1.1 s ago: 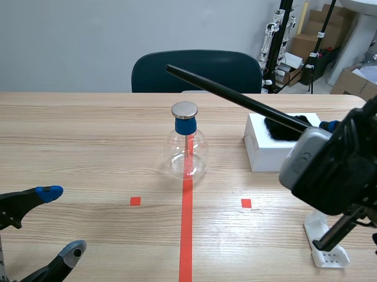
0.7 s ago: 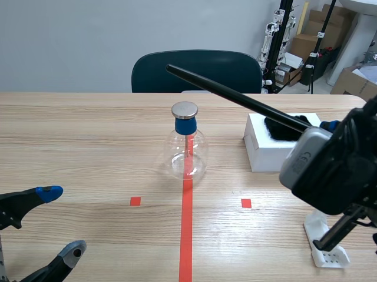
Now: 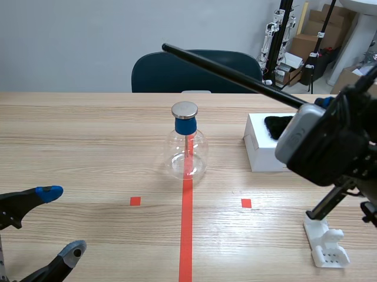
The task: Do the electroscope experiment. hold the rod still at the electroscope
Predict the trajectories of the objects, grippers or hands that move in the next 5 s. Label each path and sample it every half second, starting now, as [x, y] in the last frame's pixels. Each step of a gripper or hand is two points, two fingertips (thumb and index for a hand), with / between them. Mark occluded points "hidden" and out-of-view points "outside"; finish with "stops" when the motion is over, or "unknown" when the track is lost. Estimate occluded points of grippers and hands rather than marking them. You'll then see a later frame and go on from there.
black rod with red tape: [253, 85] [245, 61] [238, 37] [236, 53] [244, 74] stops
human hand: outside outside [1, 90]/[6, 89] [4, 90]/[9, 89] [35, 82]/[41, 79] [96, 82]/[113, 73] [145, 111]/[191, 95] [149, 122]/[187, 100] [151, 121]/[190, 95] [148, 116]/[193, 86] outside
robot's right gripper: [312, 120]/[319, 111] [358, 54]/[366, 44] outside [290, 36]/[289, 28] [295, 58]/[294, 51] stops

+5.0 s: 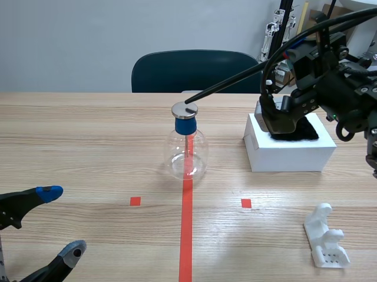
black rod with red tape: [242, 75] [246, 54] [250, 33] [266, 39] [277, 83] [278, 149] [277, 188] stops
robot's right gripper: [293, 60]/[292, 53] [293, 60]/[292, 53] [312, 18]/[313, 9] [352, 32]/[357, 19] [359, 109]/[368, 97] [344, 182]/[352, 172] [340, 217]/[346, 208] stops

